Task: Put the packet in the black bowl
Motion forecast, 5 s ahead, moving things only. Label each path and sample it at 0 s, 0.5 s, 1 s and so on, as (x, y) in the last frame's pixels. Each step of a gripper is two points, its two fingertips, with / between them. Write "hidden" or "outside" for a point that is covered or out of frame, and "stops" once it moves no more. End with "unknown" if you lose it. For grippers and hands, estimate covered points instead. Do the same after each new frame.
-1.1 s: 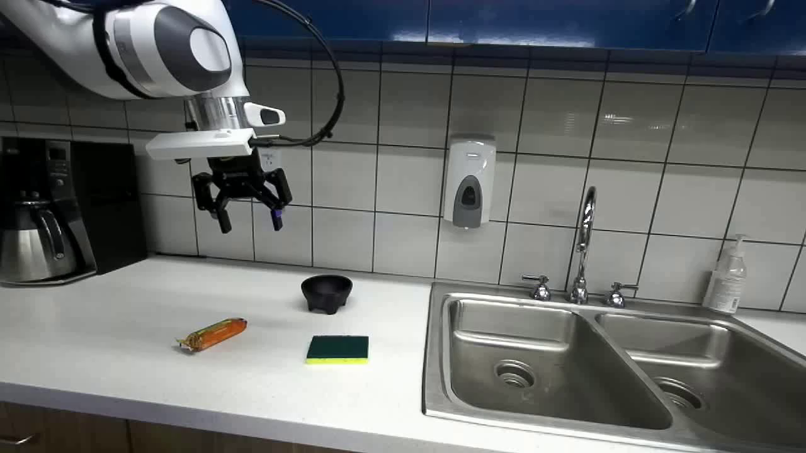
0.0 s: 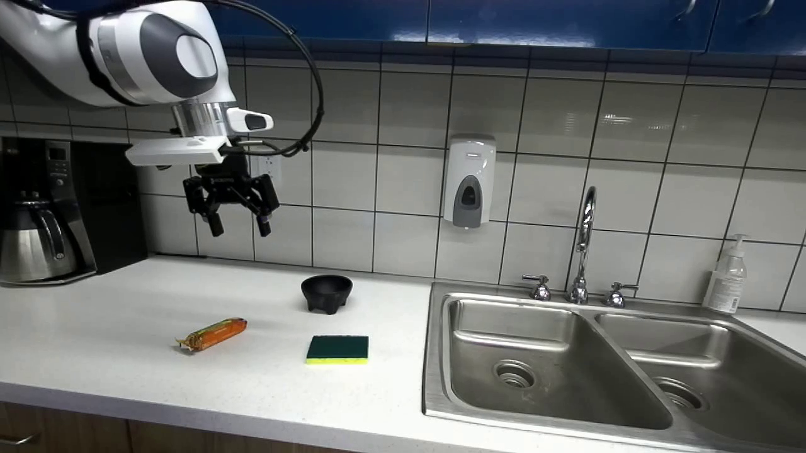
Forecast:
gripper: (266, 234)/(221, 235) (232, 248)/(193, 248) (223, 270)/(188, 267) (223, 294)/(189, 290) (221, 302)/(191, 298) (220, 310)/(194, 305) (219, 322)/(196, 316) (223, 329)/(200, 323) (223, 337)/(207, 332) (220, 336)/(210, 333) (220, 323)/(210, 320)

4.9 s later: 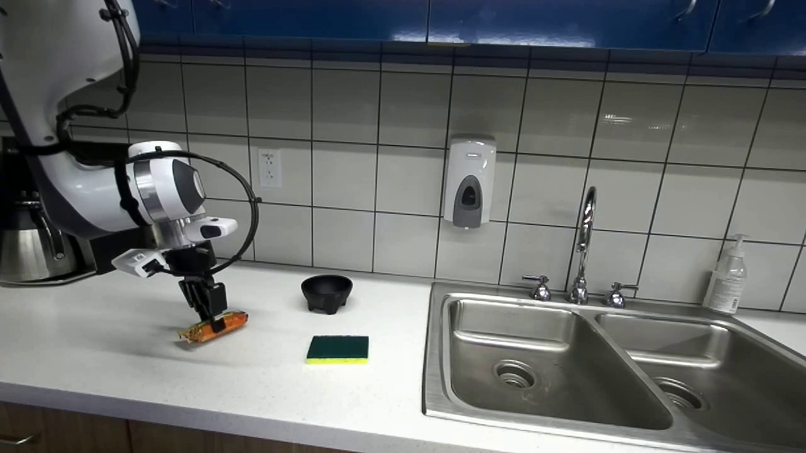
orange snack packet: (214, 327) (222, 302) (249, 283) (277, 271) (289, 268) (306, 269) (314, 274) (319, 280) (321, 288) stops
gripper: (220, 329)/(210, 326) (227, 306)/(217, 303) (254, 287)/(244, 284) (285, 272)/(273, 270) (293, 270)/(281, 269) (310, 272)/(298, 271) (319, 277)/(307, 276) (324, 284)/(312, 282) (335, 281)/(309, 277) (334, 275)/(305, 272) (323, 272)/(291, 269)

